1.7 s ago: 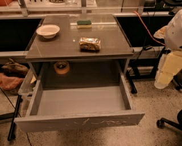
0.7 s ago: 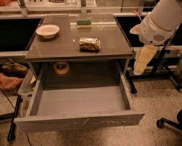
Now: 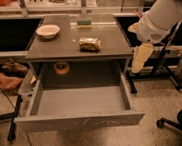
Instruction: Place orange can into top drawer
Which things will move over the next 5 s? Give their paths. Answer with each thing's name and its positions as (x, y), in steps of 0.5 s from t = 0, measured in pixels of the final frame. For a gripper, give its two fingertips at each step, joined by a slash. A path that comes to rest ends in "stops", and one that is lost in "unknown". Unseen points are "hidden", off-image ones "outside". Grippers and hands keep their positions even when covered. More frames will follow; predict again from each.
gripper with yellow fingers: (135, 71)/(129, 29) (131, 63)/(126, 23) (124, 55)/(119, 16) (115, 46)/(109, 8) (111, 42)/(106, 6) (102, 45)/(96, 13) (95, 48)/(89, 18) (91, 49)/(86, 22) (91, 49)/(87, 24) (91, 49)/(89, 25) (92, 51)/(91, 27)

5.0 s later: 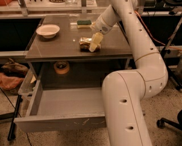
orange can: (90, 44) (90, 44) (89, 43) (88, 42) (87, 40) (88, 37) (88, 35) (88, 38) (88, 46) (86, 57) (85, 68)
gripper with yellow fingers: (92, 51)/(91, 27) (92, 52)/(91, 28) (90, 50)/(90, 32) (89, 47)/(88, 35) (88, 46)/(87, 34) (89, 43)/(88, 30) (89, 41)/(88, 27) (89, 45)/(88, 31) (89, 52)/(88, 38) (87, 63)/(87, 49) (85, 74)/(85, 61)

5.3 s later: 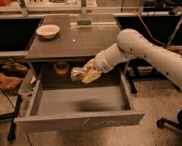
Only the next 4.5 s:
orange can: (84, 75) (84, 77) (86, 80) (86, 82) (84, 84) (79, 90) stops
gripper with yellow fingers: (84, 82)/(84, 68) (85, 83)/(84, 70) (86, 86)/(87, 74) (86, 87)/(87, 76) (84, 89)/(85, 77) (80, 96)/(80, 84) (80, 96)/(80, 84) (81, 97)/(81, 82) (82, 100)/(83, 78) (82, 102)/(84, 74)

